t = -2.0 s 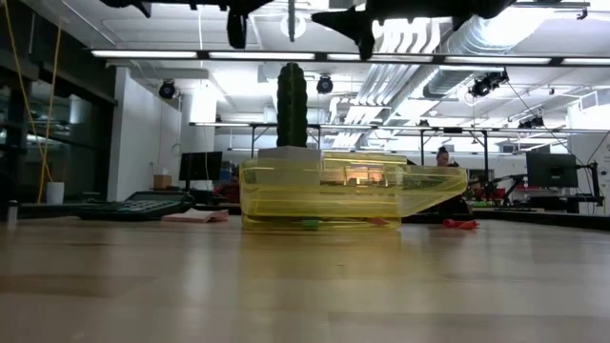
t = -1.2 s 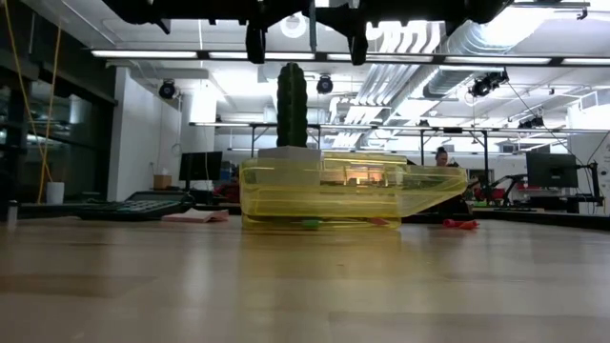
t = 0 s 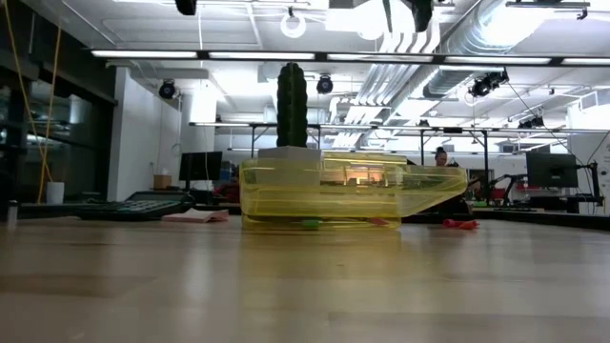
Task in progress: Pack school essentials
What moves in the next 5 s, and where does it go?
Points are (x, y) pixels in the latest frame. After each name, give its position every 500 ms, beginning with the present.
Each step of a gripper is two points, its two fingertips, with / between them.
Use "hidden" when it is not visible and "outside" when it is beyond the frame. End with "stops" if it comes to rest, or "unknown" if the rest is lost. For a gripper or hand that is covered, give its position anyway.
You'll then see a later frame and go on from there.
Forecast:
gray-green pen: (386, 6) (361, 34) (322, 123) (334, 187) (351, 220) stops
robot's right gripper: outside outside (317, 132)/(317, 132) (314, 169)/(314, 170) (316, 168)/(318, 171) (382, 109)/(381, 120) (378, 26)/(376, 46) (378, 22)/(376, 43) (408, 110)/(414, 126) (468, 192)/(480, 199) (465, 228)/(480, 230)

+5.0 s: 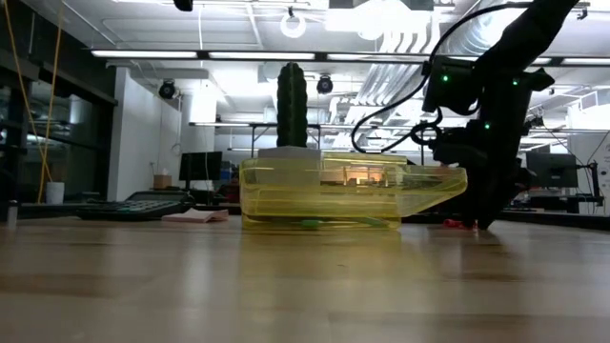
robot's right gripper: (465, 228)/(480, 230) (459, 226)/(472, 228) (471, 221)/(472, 221) (403, 97)/(403, 97) (375, 37)/(375, 37) (375, 30)/(375, 30) (374, 20)/(374, 20) (374, 13)/(374, 13) (374, 13)/(374, 13) (356, 88)/(356, 88) (345, 187)/(345, 187)

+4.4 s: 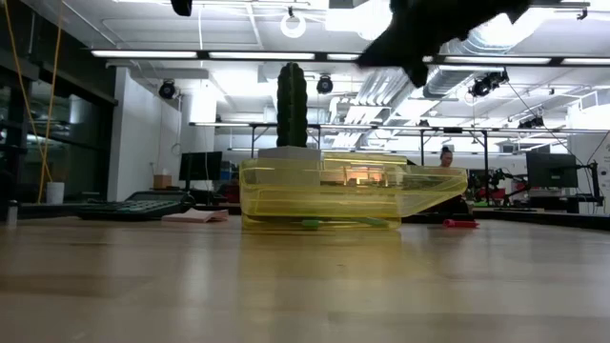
orange marker: hidden hidden hidden (341, 221) (327, 223) stops
robot's left gripper: outside outside outside outside outside outside outside outside (228, 48)/(235, 38) (211, 163)/(222, 161) (208, 204)/(220, 206)
robot's right gripper: (359, 62)/(359, 62) (350, 181)/(350, 181) (345, 192)/(345, 192) (340, 187)/(347, 191) (338, 99)/(345, 114) outside/(371, 12) outside/(376, 2) outside outside/(375, 4) outside/(374, 10) outside/(373, 17)

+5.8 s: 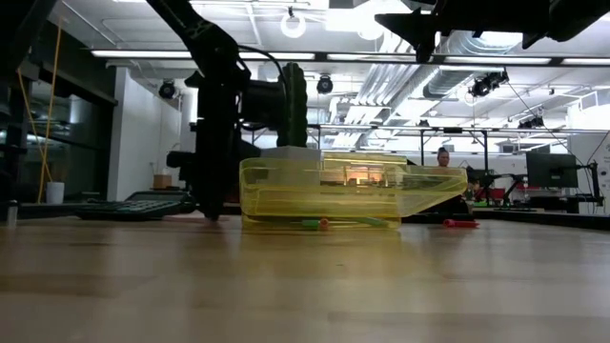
pink sticky notes: (196, 216) (210, 208) (218, 216) (218, 216) (218, 216) (218, 217) (218, 218) (221, 218) (249, 166) (279, 88) (309, 10)
robot's left gripper: (208, 218)/(212, 219) (220, 197)/(220, 197) (227, 120)/(227, 120) (222, 133)/(226, 132) (220, 151)/(234, 146) (210, 201)/(227, 198) (211, 221)/(227, 219) (219, 215)/(219, 215) (238, 154)/(239, 154) (258, 72)/(258, 72) (284, 3)/(284, 3)

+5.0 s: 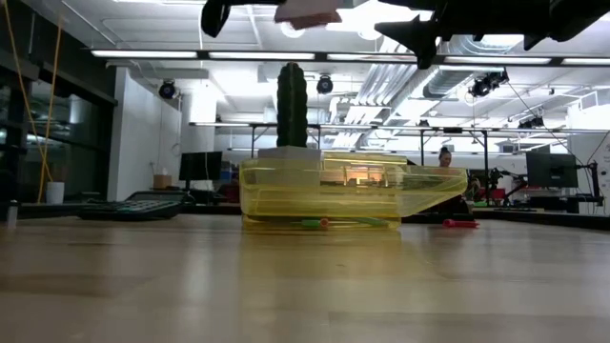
pink sticky notes: (309, 10) (322, 65) (335, 120) (337, 176) (349, 220) stops
robot's left gripper: (284, 3)/(284, 3) (286, 8)/(286, 8) (311, 100)/(311, 100) (327, 168)/(327, 168) (326, 178)/(332, 173) (315, 137)/(333, 117) outside outside outside stops
robot's right gripper: (377, 0)/(373, 27) (377, 0)/(373, 27) outside/(373, 22) outside/(373, 23) outside/(373, 23) outside/(373, 22) outside/(373, 20) outside/(373, 20) outside/(373, 20) (369, 24)/(373, 47) (441, 151)/(459, 155)

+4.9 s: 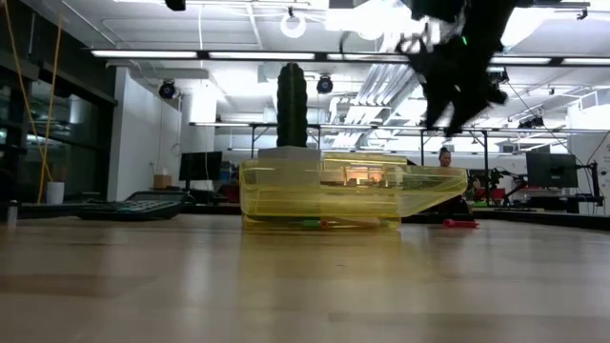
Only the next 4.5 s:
pinkish-red marker: (460, 224) (460, 224) (460, 224) (459, 219) (455, 194) (450, 169) (380, 30) (376, 18) (359, 88) (346, 177)
robot's right gripper: (425, 128)/(443, 134) (453, 200)/(467, 203) (467, 225)/(476, 225) (468, 230)/(474, 230) (471, 229)/(474, 228) (456, 175)/(458, 178) (380, 24)/(379, 31) (380, 9)/(379, 17) (363, 90)/(364, 95) (352, 179)/(351, 178)

